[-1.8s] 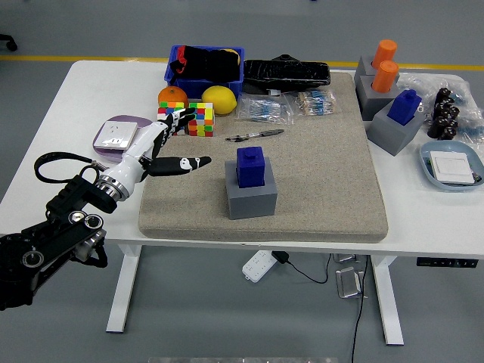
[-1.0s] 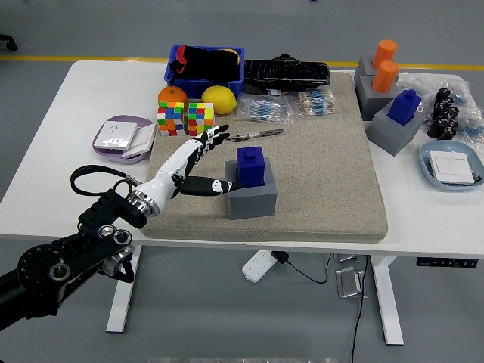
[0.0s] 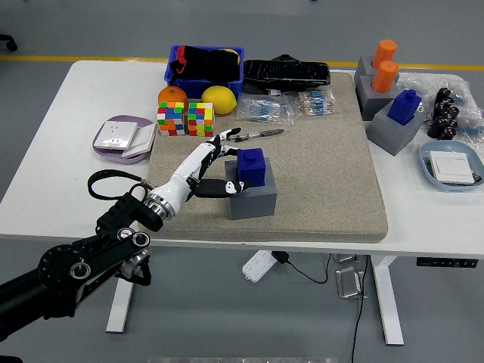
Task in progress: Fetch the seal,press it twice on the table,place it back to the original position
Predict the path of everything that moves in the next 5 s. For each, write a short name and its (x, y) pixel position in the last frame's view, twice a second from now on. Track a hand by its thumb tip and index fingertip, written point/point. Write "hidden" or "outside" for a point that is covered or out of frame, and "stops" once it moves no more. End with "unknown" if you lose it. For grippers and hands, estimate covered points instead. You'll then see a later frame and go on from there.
blue block seal: (251, 168) (251, 168) (251, 167) (250, 167) (250, 165) (244, 146) (208, 128) (186, 146) (178, 163) (177, 171) (184, 155)
robot hand: (252, 182)/(240, 129) (253, 181)/(242, 130) (253, 179)/(244, 130) (253, 176)/(244, 131) (252, 172)/(243, 129) (247, 152)/(234, 109) (211, 135)/(191, 94) (190, 153)/(173, 115) (184, 169)/(167, 134) (181, 178)/(166, 144) (188, 163)/(172, 127)

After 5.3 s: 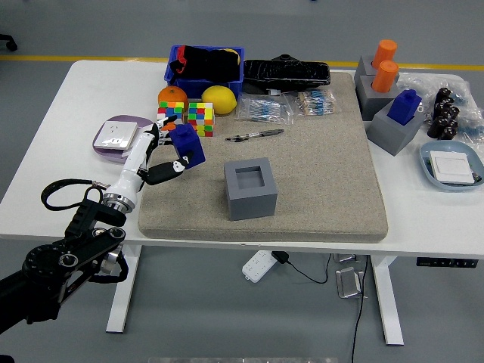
blue block seal: (188, 146) (233, 141) (246, 154) (251, 162) stops
robot hand: (191, 154)/(176, 117) (235, 150)/(227, 109) (248, 163)/(243, 120) (253, 171)/(250, 128) (255, 173)/(251, 130) (253, 175)/(251, 133) (253, 176)/(253, 135) (249, 171)/(249, 129) (250, 175)/(250, 132) (253, 177)/(253, 134) (250, 173)/(253, 129)

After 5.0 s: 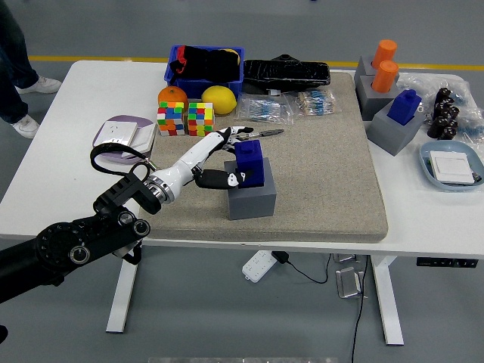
robot hand: (250, 173)/(253, 129) (249, 175)/(253, 132) (250, 182)/(254, 140) (249, 182)/(253, 140) (248, 186)/(249, 139) (254, 191)/(248, 135) (254, 179)/(245, 126) (241, 161)/(227, 111) (206, 126)/(184, 81) (139, 91)/(107, 56) (83, 75)/(43, 48)

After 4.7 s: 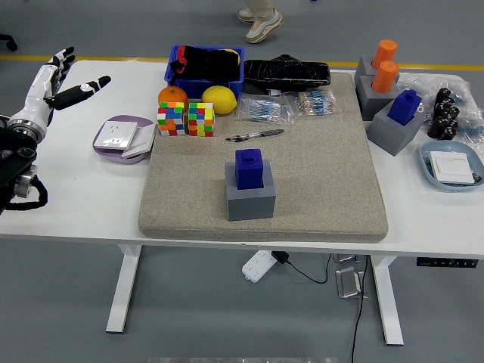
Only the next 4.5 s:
robot hand: (110, 78)/(73, 48) (65, 73)/(23, 48) (50, 61)/(11, 39) (47, 58)/(3, 34) (45, 57)/(1, 33) (45, 57)/(1, 32) (44, 56)/(1, 31) stops

